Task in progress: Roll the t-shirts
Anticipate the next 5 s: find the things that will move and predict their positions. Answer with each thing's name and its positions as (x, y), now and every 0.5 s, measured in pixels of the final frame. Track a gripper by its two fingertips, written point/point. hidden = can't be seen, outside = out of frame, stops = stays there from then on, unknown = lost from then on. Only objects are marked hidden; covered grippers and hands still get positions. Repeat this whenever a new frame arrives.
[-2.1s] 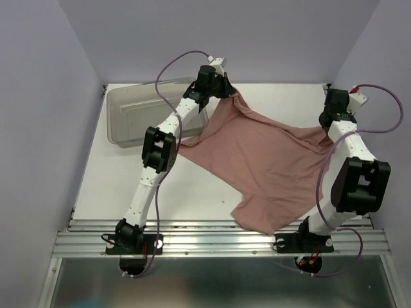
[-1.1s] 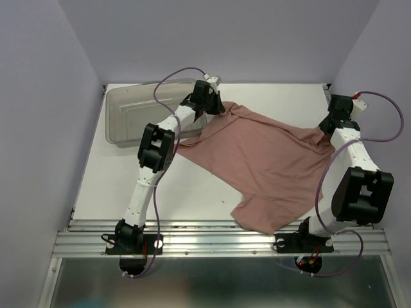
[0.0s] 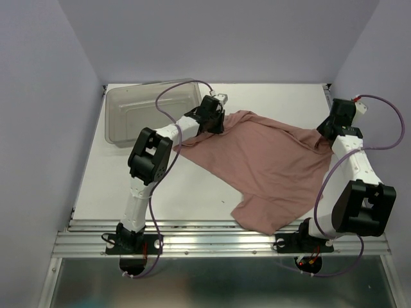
pink t-shirt: (265, 162) (264, 162) (263, 158) (274, 145) (299, 113) (287, 125) (284, 155) (268, 165) (265, 163) (263, 161) (264, 164)
robot's left gripper: (223, 130)/(223, 130) (215, 121)/(215, 121) (224, 92)/(224, 92) (225, 81)/(225, 81) (192, 15)/(192, 15) (163, 15)/(163, 15) (213, 43)/(213, 43) (232, 89)/(232, 89) (218, 86)/(218, 86) (221, 87)/(221, 87) (219, 108)/(219, 108)
robot's right gripper: (327, 130)/(327, 130) (326, 130)/(326, 130) (332, 121)/(332, 121) (359, 92)/(359, 92) outside outside outside (349, 116)/(349, 116) (351, 110)/(351, 110) (346, 111)/(346, 111) (345, 113)/(345, 113)

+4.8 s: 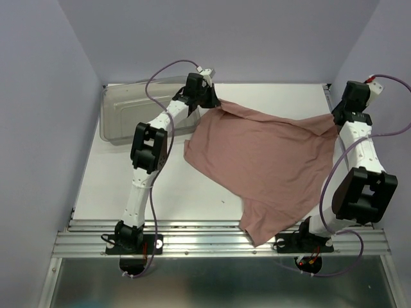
clear plastic bin: (149, 110) (149, 110) (149, 110) (149, 110) (148, 110) (148, 110) (148, 107) (148, 102) stops
robot's left gripper: (220, 104)/(220, 104) (217, 112)/(217, 112) (216, 117)/(216, 117) (211, 111)/(228, 113) (206, 121)/(217, 123) (185, 140)/(185, 140) (168, 135)/(168, 135) (157, 134)/(157, 134) (144, 134)/(144, 134) (138, 127)/(138, 127) (187, 106)/(194, 105)
robot's right gripper: (346, 113)/(346, 113) (342, 115)/(342, 115) (338, 119)/(338, 119) (338, 121)/(338, 121) (338, 120)/(338, 120) (335, 119)/(335, 119) (328, 117)/(328, 117) stops

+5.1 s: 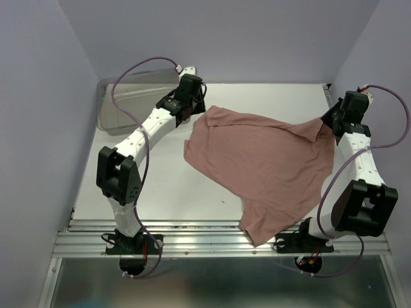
pink t-shirt: (263, 166) (263, 166) (263, 166) (263, 166) (263, 166) (263, 166) (263, 166) (263, 166) (263, 166) (265, 155) (278, 112)
robot's left gripper: (193, 107)/(202, 105) (208, 119)/(218, 117) (207, 120)/(219, 118) (206, 124)/(217, 122) (205, 122)/(219, 119) (208, 124)/(221, 121) (213, 123)/(215, 122) (212, 120)/(217, 119) (213, 118)/(214, 118) (213, 86)/(214, 86) (190, 38)/(190, 38)
robot's right gripper: (328, 116)/(328, 116) (327, 116)/(327, 116) (326, 115)/(326, 115) (326, 115)/(326, 115) (326, 115)/(326, 115) (326, 116)/(326, 116) (326, 117)/(326, 117) (326, 117)/(326, 117) (326, 117)/(326, 117) (347, 98)/(347, 98) (408, 48)/(408, 48)

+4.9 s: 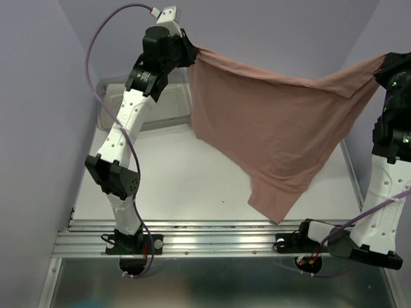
pink t-shirt: (277, 121) (280, 92) (275, 133) (264, 166) (265, 157) (264, 147) (290, 100) (282, 121) (265, 152) (279, 140) (290, 100)
robot's left gripper: (196, 49)/(197, 49) (142, 12)/(143, 12) (158, 22)/(159, 23) (223, 84)/(224, 84) (221, 87)/(221, 87) (216, 70)/(216, 70) (188, 20)/(188, 21) (157, 25)/(158, 26) (183, 51)/(184, 51) (196, 72)/(197, 72) (166, 36)/(167, 36)
robot's right gripper: (396, 52)/(396, 52) outside outside (375, 104)/(375, 104) (356, 112)/(356, 112) (364, 96)/(364, 96) outside outside outside (390, 92)/(390, 92) outside

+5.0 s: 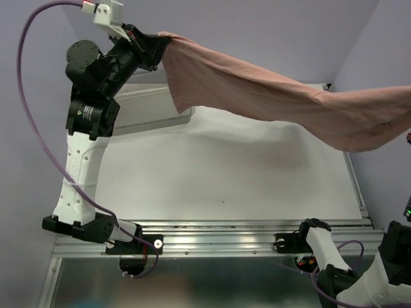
pink t-shirt: (290, 99) (274, 127) (258, 155) (257, 157) (257, 159) (257, 161) (254, 164) (251, 166) (250, 167) stops
robot's left gripper: (166, 35)/(167, 36) (137, 28)/(138, 28) (189, 69)/(189, 69) (213, 87)/(214, 87) (216, 88)/(216, 88) (216, 94)/(216, 94) (208, 93)/(208, 92) (206, 98)/(206, 98) (204, 99)/(205, 99) (199, 100)/(203, 99) (200, 97)/(207, 96)
robot's right gripper: outside outside (396, 93)/(396, 93) (350, 113)/(350, 113) (348, 112)/(348, 112) (339, 130)/(339, 130) (328, 146)/(328, 146) (323, 153)/(323, 153) (318, 158)/(318, 158) (308, 169)/(312, 175) (311, 169)/(320, 180)

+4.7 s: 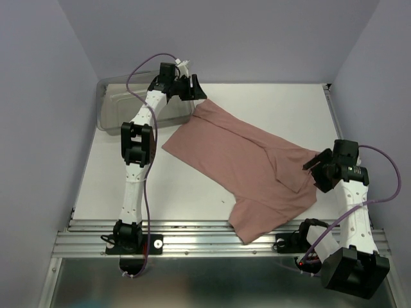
pink t-shirt: (247, 168) (248, 169) (250, 169) (252, 169) (255, 169) stops
robot's left gripper: (198, 98)/(206, 97) (209, 98)/(209, 98) (222, 105)/(222, 105) (223, 110)/(223, 110) (224, 114)/(224, 114) (223, 105)/(223, 105) (222, 107)/(222, 107) (222, 106)/(222, 106) (222, 106)/(222, 106) (222, 108)/(222, 108) (221, 112)/(221, 112)
robot's right gripper: (305, 169)/(316, 183) (315, 166)/(319, 171) (311, 165)/(313, 167) (324, 162)/(326, 165) (320, 141)/(326, 150) (289, 167)/(298, 174) (294, 175)/(294, 175) (292, 165)/(292, 165) (292, 170)/(292, 170) (285, 176)/(293, 181) (293, 176)/(300, 181)

